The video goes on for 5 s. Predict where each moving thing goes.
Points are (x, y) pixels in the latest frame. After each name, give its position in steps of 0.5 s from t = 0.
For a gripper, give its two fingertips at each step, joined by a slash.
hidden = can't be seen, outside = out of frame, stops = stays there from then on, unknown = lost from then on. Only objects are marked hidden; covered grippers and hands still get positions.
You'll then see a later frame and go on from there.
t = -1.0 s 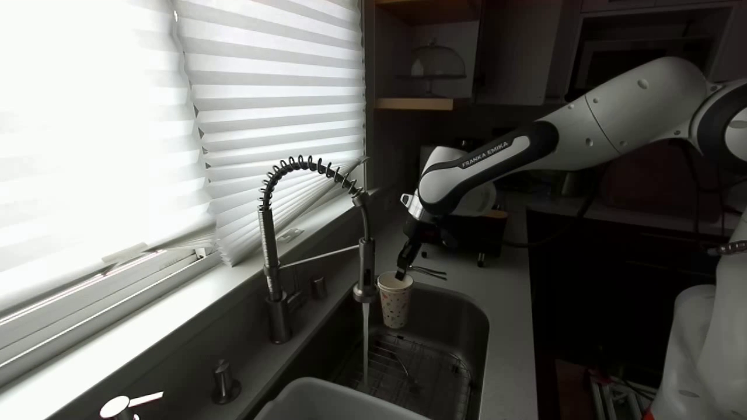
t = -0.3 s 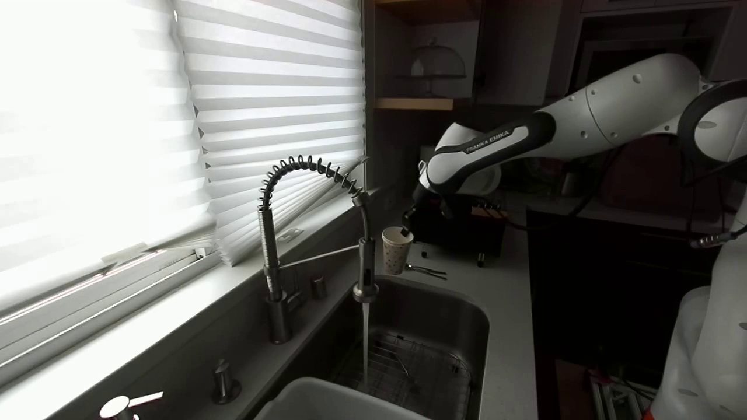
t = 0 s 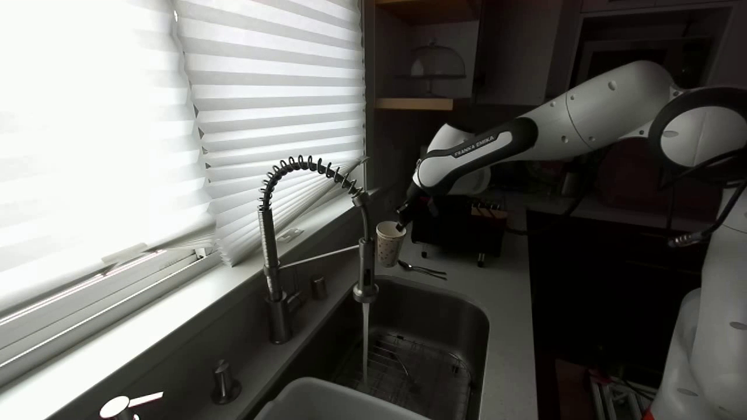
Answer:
gripper: (400, 230)/(399, 230) (393, 233)/(392, 233) (391, 236)/(388, 237) (395, 226)/(379, 228) (380, 199)/(358, 202) (345, 211)/(328, 214) (332, 242)/(323, 246) (319, 255)/(314, 260) (303, 258)/(299, 261) (295, 263)/(295, 263) (292, 263)/(292, 263)

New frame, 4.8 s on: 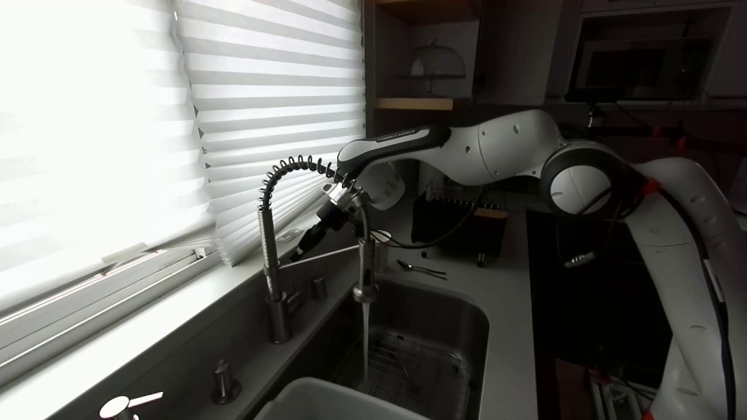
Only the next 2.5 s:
gripper: (294, 262)/(293, 262) (292, 264)/(291, 264) (294, 264)/(293, 264) (335, 251)/(329, 251) (390, 221)/(382, 223) (444, 204)/(433, 210)

